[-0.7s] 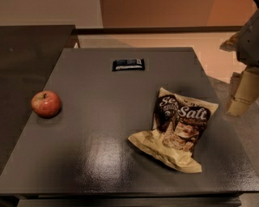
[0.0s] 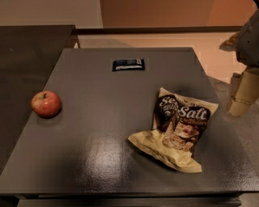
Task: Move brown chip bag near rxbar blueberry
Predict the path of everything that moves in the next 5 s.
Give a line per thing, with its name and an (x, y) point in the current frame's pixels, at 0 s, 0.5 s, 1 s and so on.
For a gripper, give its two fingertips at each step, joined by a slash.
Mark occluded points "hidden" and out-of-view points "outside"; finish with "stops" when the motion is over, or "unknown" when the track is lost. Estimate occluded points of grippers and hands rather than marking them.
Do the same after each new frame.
brown chip bag: (176, 130) (176, 130) (176, 130) (176, 130) (176, 130) (175, 129) (172, 125) (167, 111) (161, 96) (157, 82) (151, 72)
robot gripper: (219, 48)/(227, 118) (214, 51)/(226, 121) (208, 55)/(225, 125) (182, 70)/(210, 138) (165, 83)/(202, 147) (154, 97)/(192, 150) (153, 109)/(182, 144) (159, 103)/(171, 121) (158, 92)/(163, 102) (153, 78)/(157, 87) (146, 69)/(149, 77)

